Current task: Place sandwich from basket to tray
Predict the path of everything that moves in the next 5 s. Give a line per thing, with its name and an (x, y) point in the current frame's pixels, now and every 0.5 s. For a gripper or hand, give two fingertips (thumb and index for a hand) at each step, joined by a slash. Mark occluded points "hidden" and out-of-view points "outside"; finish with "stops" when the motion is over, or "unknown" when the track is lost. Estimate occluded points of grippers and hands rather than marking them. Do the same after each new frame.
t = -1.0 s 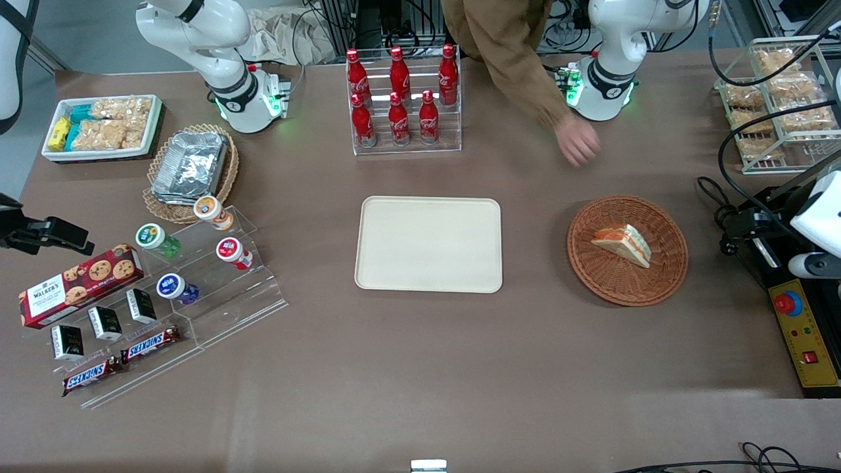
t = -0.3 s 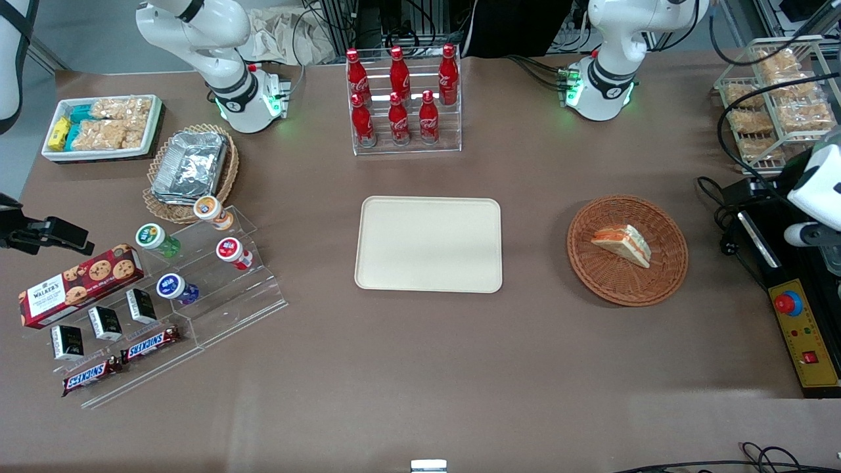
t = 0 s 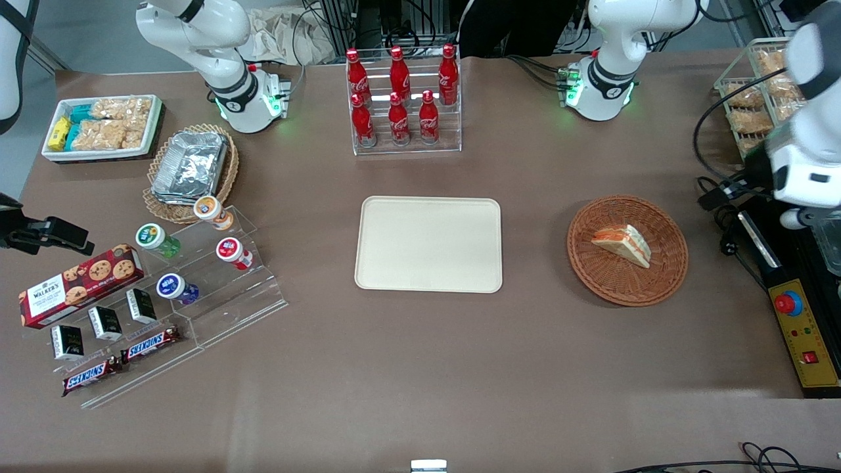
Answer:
triangular sandwich: (623, 244) (623, 244) (623, 244) (623, 244) (627, 240) (655, 224) (625, 216) (542, 228) (488, 244) (484, 248) (482, 250)
hand on the left: outside (399, 16)/(393, 24) outside outside outside outside (401, 12)/(394, 20) (398, 21)/(390, 29) (414, 21)/(406, 30) (445, 17)/(438, 25) (458, 10)/(451, 17)
hand on the right: outside (490, 18)/(495, 29) (457, 7)/(464, 11) outside outside outside outside outside outside outside outside
gripper: (705, 206)/(745, 182) (654, 234)/(668, 199) (632, 252)/(642, 219) (626, 250)/(634, 219) (629, 242)/(632, 228) (657, 223)/(661, 212) (645, 206)/(653, 199) (533, 213)/(539, 211) (485, 227)/(491, 226) (480, 240)/(499, 237) (517, 253)/(558, 243)

